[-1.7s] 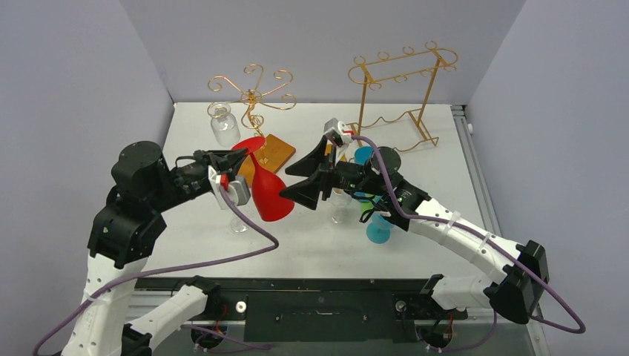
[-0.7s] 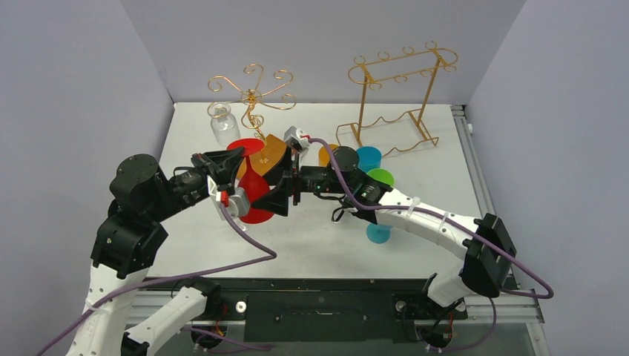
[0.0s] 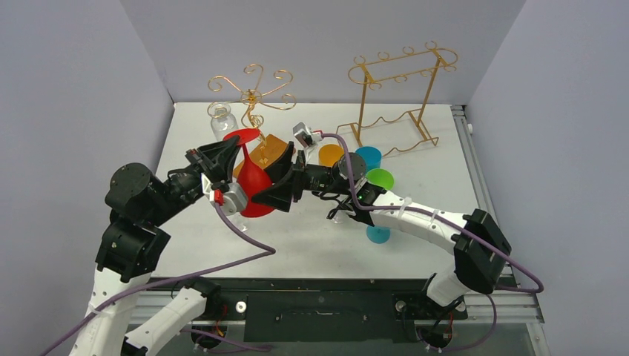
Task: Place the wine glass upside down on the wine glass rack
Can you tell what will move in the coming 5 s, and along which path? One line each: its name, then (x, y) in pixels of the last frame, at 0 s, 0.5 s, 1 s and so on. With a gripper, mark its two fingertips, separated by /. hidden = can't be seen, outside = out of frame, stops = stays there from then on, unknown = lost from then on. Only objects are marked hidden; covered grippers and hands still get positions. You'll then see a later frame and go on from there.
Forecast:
red wine glass: (252, 178) (250, 173) (263, 171) (276, 151) (272, 141) (264, 137) (256, 141) (259, 144) (262, 146) (262, 143) (263, 140)
robot's left gripper: (241, 136)/(242, 138) (238, 132)/(239, 134) (233, 113)/(251, 140) (221, 106)/(248, 141) (210, 101)/(244, 134) (206, 104)/(244, 132) (195, 99)/(235, 123) stops
robot's right gripper: (251, 199)/(252, 180) (245, 197)/(247, 179) (257, 191)/(264, 175) (271, 167)/(284, 153) (265, 157)/(278, 144) (258, 153)/(272, 139) (248, 159)/(262, 145) (254, 165)/(267, 150) (256, 167)/(268, 150) (256, 165)/(268, 147) (258, 161)/(272, 144)

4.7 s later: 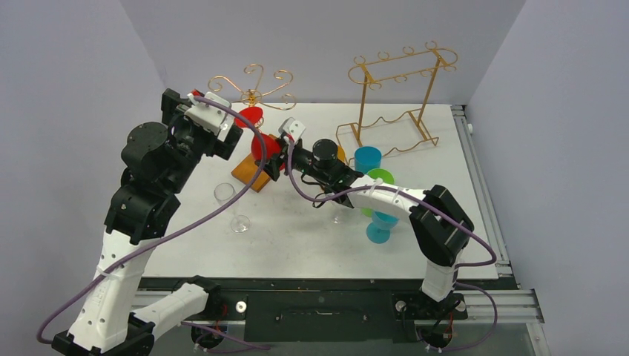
red wine glass: (261, 141) (265, 139) (265, 148) (267, 152) (268, 152) (268, 150) (267, 150) (264, 148) stops
robot's left gripper: (194, 100)/(234, 122) (195, 99)/(234, 121) (207, 102)/(243, 124) (222, 110)/(249, 135) (238, 110)/(257, 139) (254, 112)/(266, 139) (260, 121)/(264, 133) (258, 122)/(261, 131) (249, 117)/(260, 140) (236, 95)/(257, 119) (222, 83)/(246, 97)
robot's right gripper: (256, 161)/(269, 143) (258, 159)/(272, 143) (253, 167)/(271, 150) (254, 171)/(273, 154) (255, 169)/(273, 153) (254, 169)/(273, 153) (256, 173)/(274, 158) (266, 205)/(282, 189) (286, 155)/(302, 140) (294, 103)/(308, 98) (285, 104)/(293, 103)

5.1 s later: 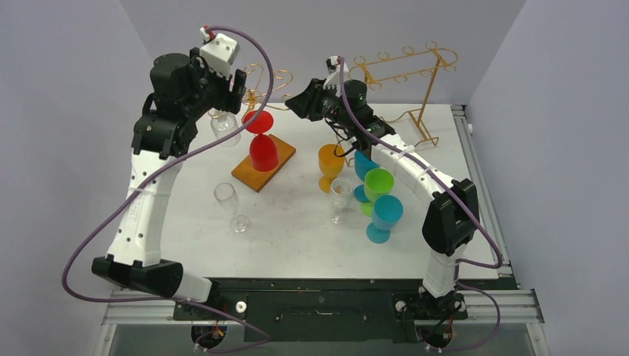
red wine glass: (261, 144) (260, 145) (253, 151) (252, 152) (250, 154) (252, 153) (256, 151) (259, 150) (257, 148) (254, 147) (248, 146)
gold scroll rack with wooden base: (257, 128) (257, 129) (259, 130) (262, 132) (264, 132) (265, 131) (266, 130) (266, 129) (269, 127) stops
robot's left gripper: (222, 76)/(244, 88) (242, 82)/(256, 88) (248, 104)/(259, 109) (253, 105)/(260, 107) (253, 100)/(259, 102) (252, 95)/(268, 103) (254, 96)/(267, 102) (259, 101)/(266, 104) (261, 100)/(265, 101) stops
robot's right gripper: (286, 104)/(292, 103) (287, 105)/(292, 105) (286, 112)/(291, 113) (288, 118)/(294, 119) (284, 122)/(290, 123) (293, 118)/(311, 120) (299, 90)/(316, 94) (297, 93)/(301, 95) (301, 96)/(304, 98) (304, 101)/(307, 103) (302, 107)/(305, 109)

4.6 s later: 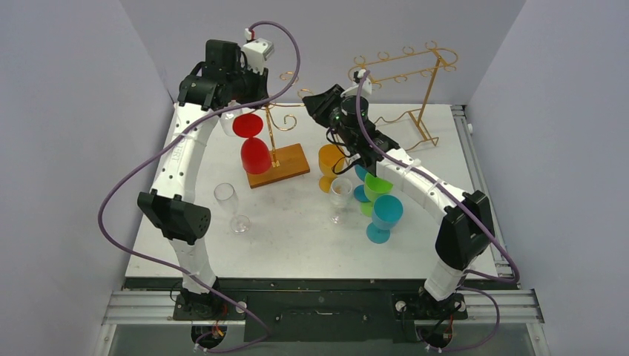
red wine glass: (254, 147) (246, 146) (238, 142) (232, 158) (236, 153) (239, 141) stops
clear wine glass: (232, 116) hidden hidden (224, 118) hidden hidden hidden (230, 101) stops
robot's left gripper: (265, 98)/(268, 100) (264, 98)/(267, 100) (264, 98)/(267, 100) (260, 88)/(274, 95) (261, 86)/(276, 94) (266, 78)/(283, 87) (255, 69)/(282, 84) (241, 60)/(271, 73) (151, 86)/(190, 91) (154, 114)/(190, 117) (158, 119)/(193, 121)
robot's right gripper: (304, 102)/(307, 104) (300, 109)/(304, 111) (294, 117)/(298, 119) (288, 131)/(292, 132) (295, 122)/(298, 123) (285, 127)/(293, 131) (294, 125)/(304, 130) (306, 132)/(320, 137) (244, 183)/(266, 173) (229, 199)/(245, 189) (231, 190)/(244, 183)

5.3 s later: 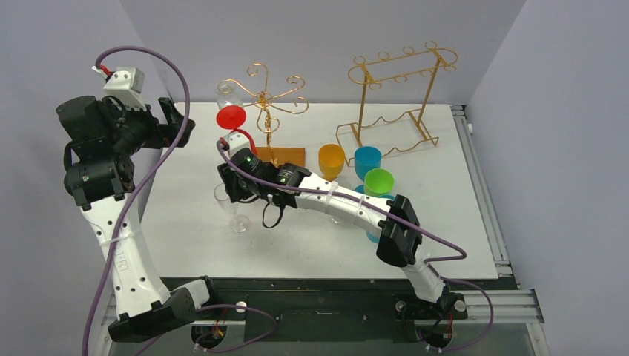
clear champagne flute: (231, 206) (234, 210) (236, 219) (254, 211) (264, 203) (260, 175) (256, 170) (253, 166) (247, 170) (246, 182) (249, 177)
robot's left gripper: (158, 119)/(193, 121) (159, 122)/(194, 124) (168, 133)/(197, 138) (189, 161)/(204, 165) (201, 173)/(215, 178) (207, 178)/(226, 184) (215, 181)/(229, 184) (222, 178)/(224, 178) (207, 164)/(209, 165) (201, 148)/(203, 151) (218, 132)/(219, 136)
robot's right gripper: (227, 191)/(240, 184) (231, 192)/(236, 188) (254, 202)/(256, 201) (272, 193)/(274, 192) (279, 191)/(281, 190) (284, 163)/(286, 162) (281, 153)/(284, 152) (278, 160)/(280, 159) (277, 173)/(290, 169) (282, 175)/(300, 162) (254, 199)/(265, 176)

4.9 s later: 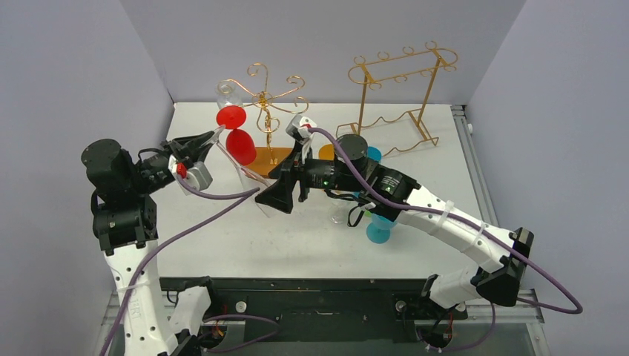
clear champagne flute: (249, 178) (249, 174) (253, 167) (268, 145) (283, 137) (283, 137) (276, 139) (271, 143) (273, 149) stops
robot's left gripper: (214, 133)/(216, 136) (222, 131)/(224, 134) (220, 126)/(224, 134) (206, 106)/(232, 144) (194, 95)/(227, 120) (197, 100)/(229, 120) stops
robot's right gripper: (256, 197)/(268, 175) (255, 213)/(266, 191) (260, 212)/(267, 197) (265, 183)/(276, 171) (279, 167)/(293, 158) (278, 165)/(292, 158) (270, 172)/(283, 164) (262, 173)/(274, 164) (265, 179)/(276, 170) (264, 173)/(275, 163) (267, 171)/(279, 163)

